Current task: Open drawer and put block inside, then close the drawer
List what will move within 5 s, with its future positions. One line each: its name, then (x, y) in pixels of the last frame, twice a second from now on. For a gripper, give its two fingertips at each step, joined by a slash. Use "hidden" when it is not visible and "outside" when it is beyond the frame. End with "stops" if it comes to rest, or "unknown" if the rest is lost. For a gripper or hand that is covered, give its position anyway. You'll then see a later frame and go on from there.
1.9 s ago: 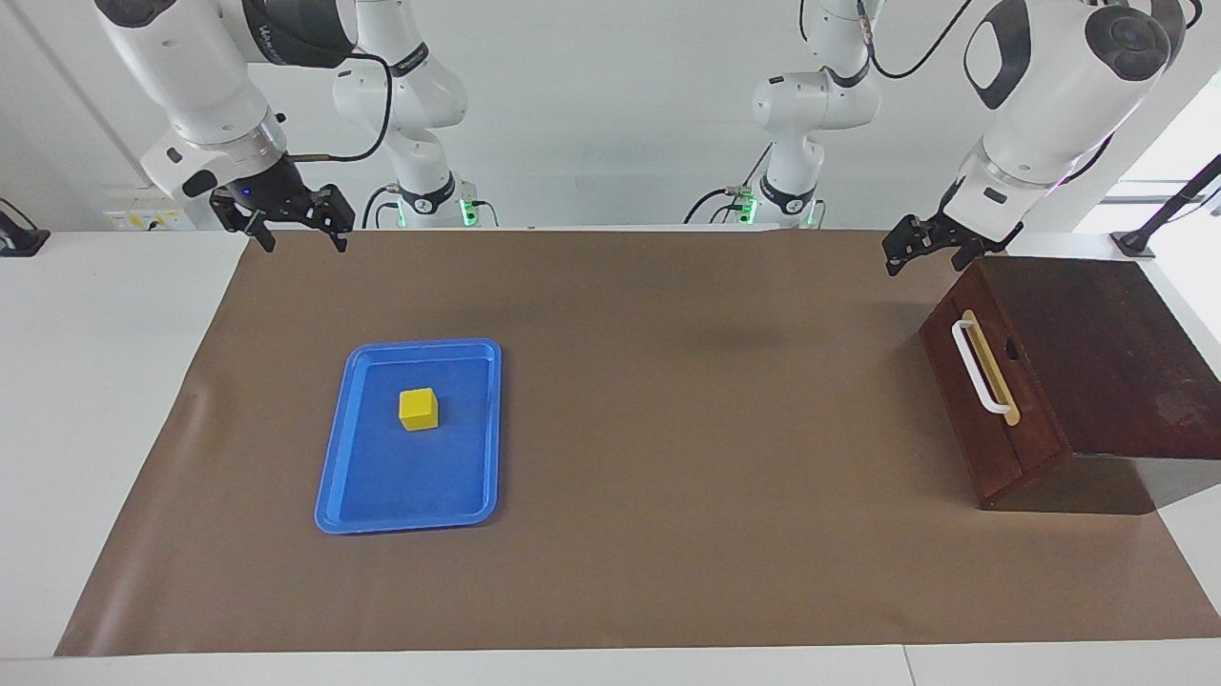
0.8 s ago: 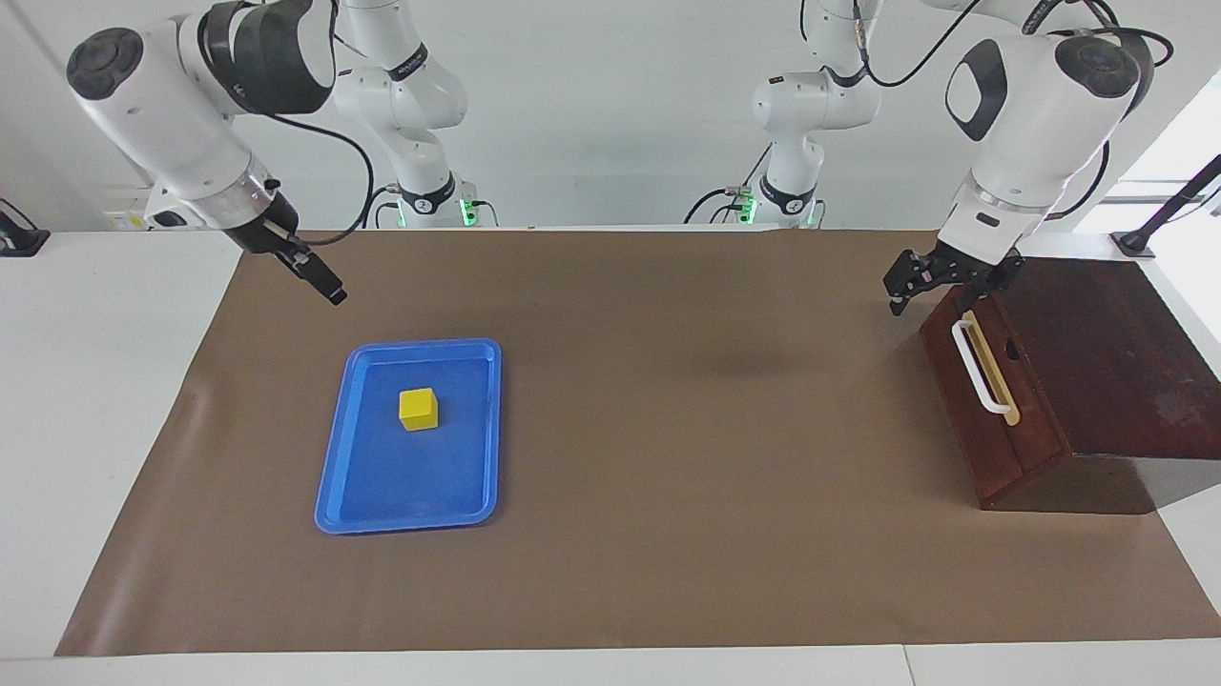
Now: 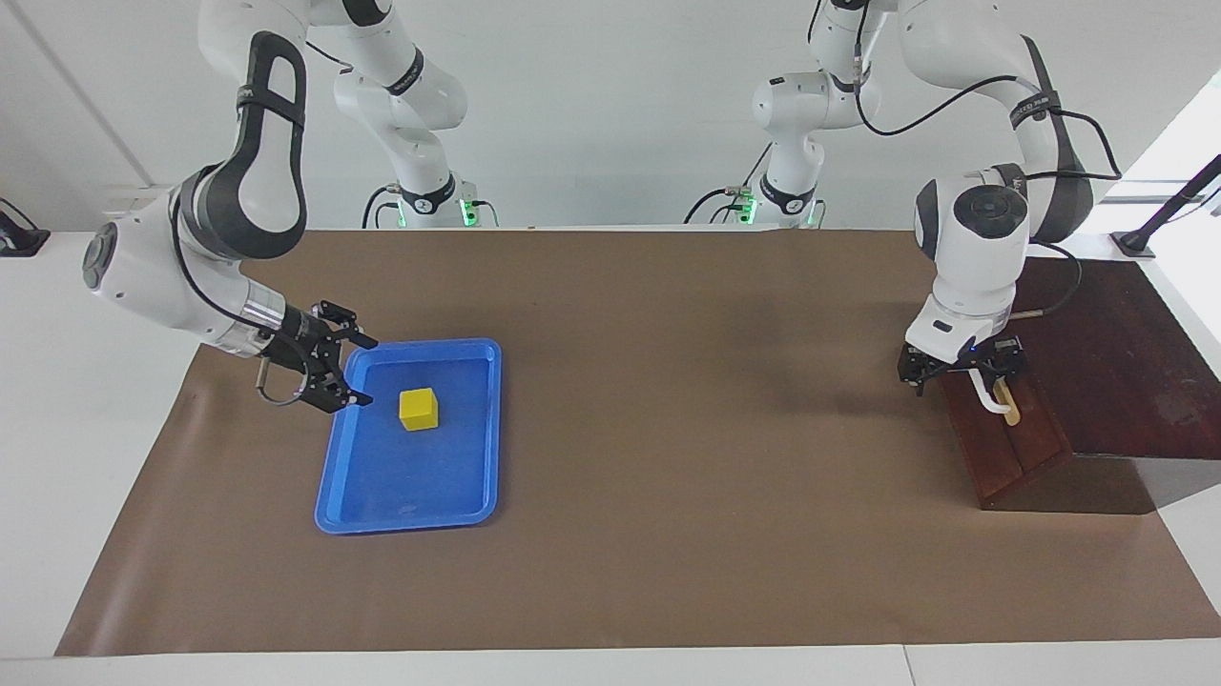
yellow block: (418, 408) (418, 408) (418, 408) (418, 408) (418, 408) (418, 408) (427, 399) (484, 381) (571, 351) (638, 330) (668, 325)
wooden drawer with white handle: (1057, 377) (1055, 377) (1016, 377) (941, 377) (941, 377) (948, 380) stops
robot's left gripper: (923, 391)/(987, 386) (931, 393)/(994, 388) (875, 416)/(934, 406) (799, 421)/(856, 410) (799, 420)/(856, 409) (820, 414)/(877, 399) (816, 404)/(872, 386) (810, 402)/(843, 365) (798, 402)/(793, 352) (746, 384)/(730, 336) (724, 359)/(706, 313)
robot's right gripper: (372, 348)/(368, 400) (388, 360)/(382, 410) (392, 373)/(385, 421) (402, 382)/(396, 429) (407, 384)/(402, 430) (409, 388)/(407, 426) (413, 392)/(413, 418) (466, 371)/(470, 399) (559, 338)/(569, 365) (630, 312)/(642, 337) (653, 314)/(662, 341)

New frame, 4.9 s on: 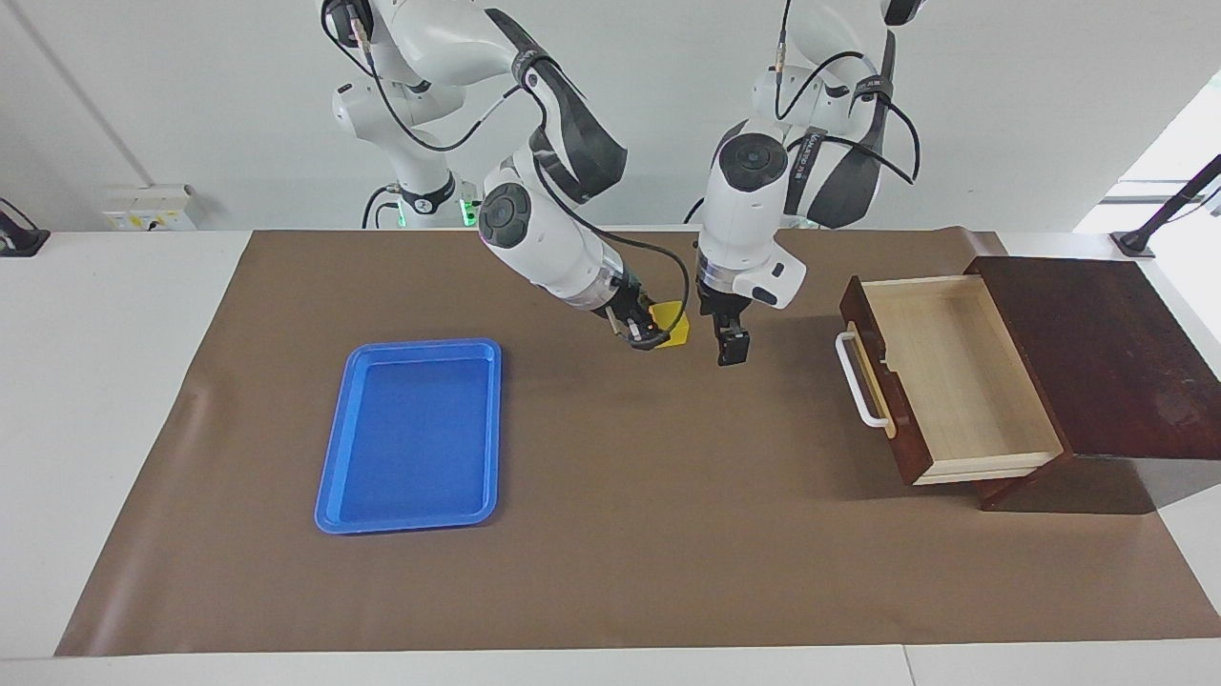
yellow block: (668, 324) (669, 330) (669, 336) (670, 339) (667, 340) (671, 342) (761, 327) (880, 313) (939, 325) (934, 349) (926, 357)
robot's left gripper: (727, 363)/(709, 317) (704, 357)/(686, 313) (692, 358)/(675, 314) (687, 358)/(674, 322) (685, 357)/(676, 330) (679, 355)/(671, 330) (757, 345)/(747, 318) (916, 327)/(901, 299) (963, 337)/(949, 310) (952, 359)/(939, 333) (965, 363)/(943, 318)
robot's right gripper: (653, 312)/(663, 339) (655, 321)/(662, 349) (656, 323)/(662, 352) (657, 326)/(662, 355) (657, 326)/(663, 355) (643, 322)/(649, 372) (560, 327)/(569, 378) (432, 312)/(466, 350) (309, 285)/(367, 301) (279, 280)/(347, 284) (282, 283)/(350, 282)

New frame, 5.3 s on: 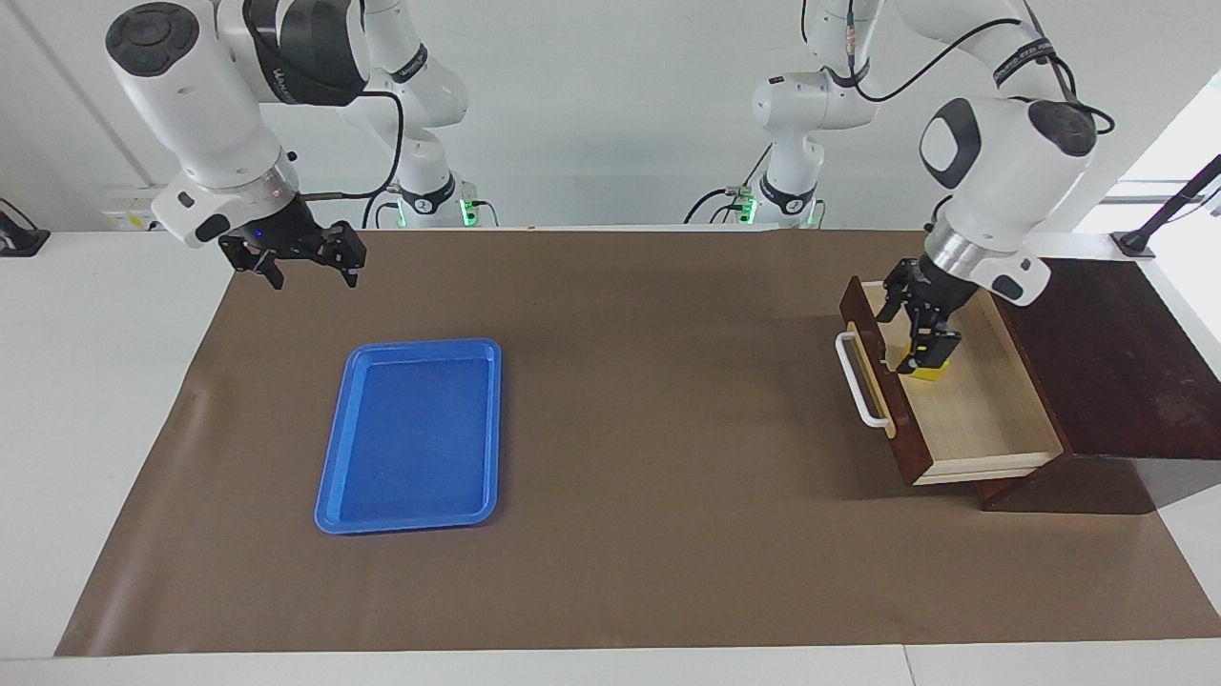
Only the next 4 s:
wooden drawer with white handle: (950, 381) (951, 381) (979, 377) (1038, 377) (1057, 377) stops
robot's left gripper: (903, 370)/(883, 323) (878, 394)/(863, 346) (910, 393)/(893, 345) (997, 386)/(971, 339) (1003, 378)/(987, 330) (948, 299)/(975, 262) (896, 274)/(948, 256) stops

